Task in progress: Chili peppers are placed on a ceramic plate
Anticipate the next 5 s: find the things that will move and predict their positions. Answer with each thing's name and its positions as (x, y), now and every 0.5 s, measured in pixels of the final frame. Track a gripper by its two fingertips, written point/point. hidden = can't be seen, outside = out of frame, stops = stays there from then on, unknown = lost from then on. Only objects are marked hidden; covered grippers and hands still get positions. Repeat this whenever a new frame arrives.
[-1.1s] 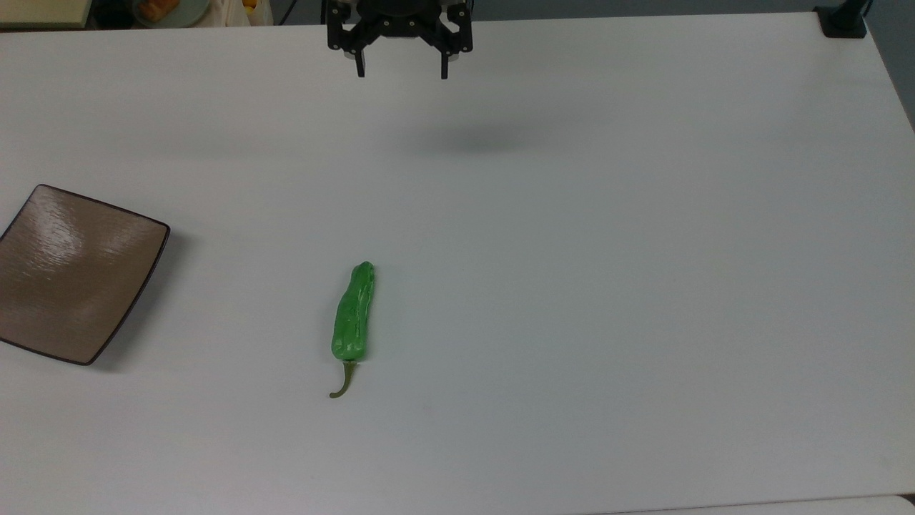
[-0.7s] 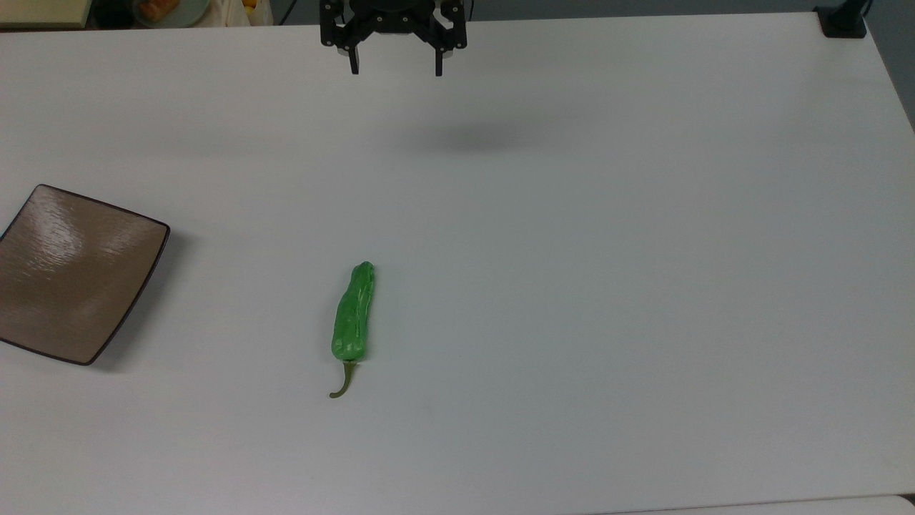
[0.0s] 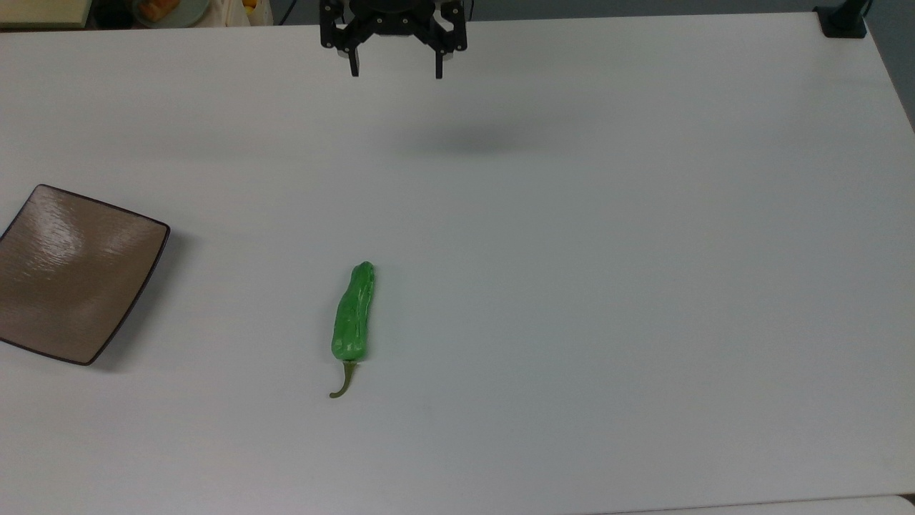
green chili pepper: (353, 319) (353, 319) (353, 319) (353, 319) (353, 319) (353, 319) (353, 324) (336, 305) (251, 285) (137, 262) (62, 262)
gripper: (359, 73)/(435, 75) (336, 149)/(412, 158) (309, 220)/(380, 231) (308, 272)/(374, 284) (318, 296)/(382, 307) (329, 309)/(387, 318) (346, 319)/(368, 323) (325, 303)/(349, 306) (250, 277)/(275, 279) (130, 250)/(155, 253) (47, 246)/(78, 254)

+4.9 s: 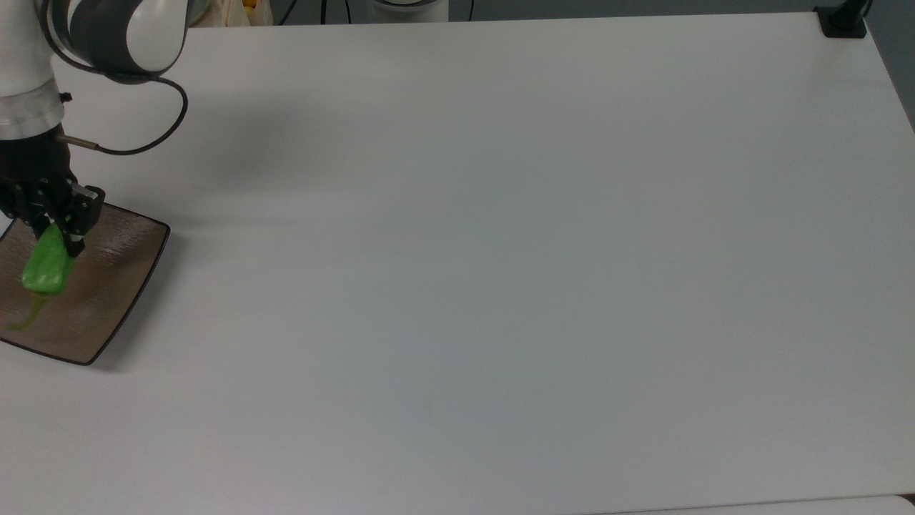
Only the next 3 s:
green chili pepper: (56, 259) (91, 278) stops
gripper: (52, 245)/(77, 251) (34, 242)/(103, 257) (88, 209)/(154, 217) (175, 163)/(238, 172) (249, 112)/(317, 116) (317, 77)/(390, 82) (355, 75)/(430, 78)

